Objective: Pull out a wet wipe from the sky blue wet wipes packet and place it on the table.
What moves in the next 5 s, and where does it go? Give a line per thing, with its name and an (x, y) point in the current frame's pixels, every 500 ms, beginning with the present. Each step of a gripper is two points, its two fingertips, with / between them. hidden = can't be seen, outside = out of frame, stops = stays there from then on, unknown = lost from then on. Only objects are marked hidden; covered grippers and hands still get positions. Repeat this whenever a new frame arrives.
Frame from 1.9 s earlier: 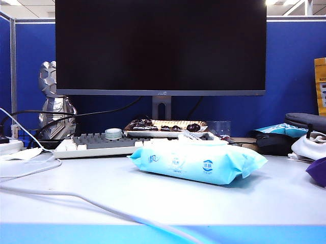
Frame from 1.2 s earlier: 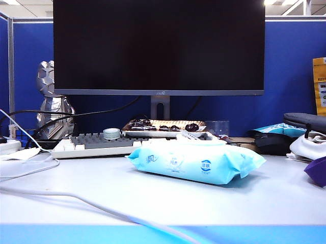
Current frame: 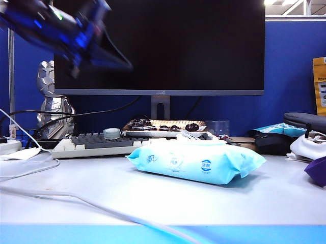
robot's left gripper: (134, 70)/(135, 69) (162, 104)/(163, 104) (166, 113)/(176, 107) (159, 134)/(175, 132) (165, 129)/(181, 129) (165, 130)/(182, 137) (176, 131)/(192, 135) (181, 133)/(197, 135) (168, 134)/(182, 140) (181, 141)/(196, 147) (189, 130)/(205, 135)

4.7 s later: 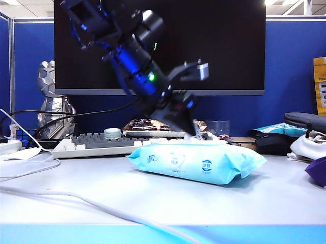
white wet wipe: (188, 139) (186, 139) (187, 137) (189, 127) (177, 114) (149, 104) (119, 103) (78, 110) (67, 121) (67, 149) (69, 167)
robot's left gripper: (188, 135)/(203, 140) (188, 135)/(203, 140) (194, 148)/(195, 148) (190, 111)/(191, 111) (175, 73)/(176, 73) (136, 68)/(137, 69) (114, 57)/(115, 57) (79, 69)/(80, 69) (68, 78)/(69, 79) (60, 78)/(81, 83) (63, 63)/(83, 67)

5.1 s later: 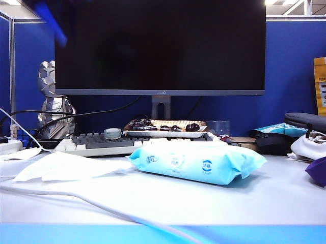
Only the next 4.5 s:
robot's left gripper: (67, 47)/(78, 49) outside outside outside (8, 14)/(10, 14) outside outside outside outside outside

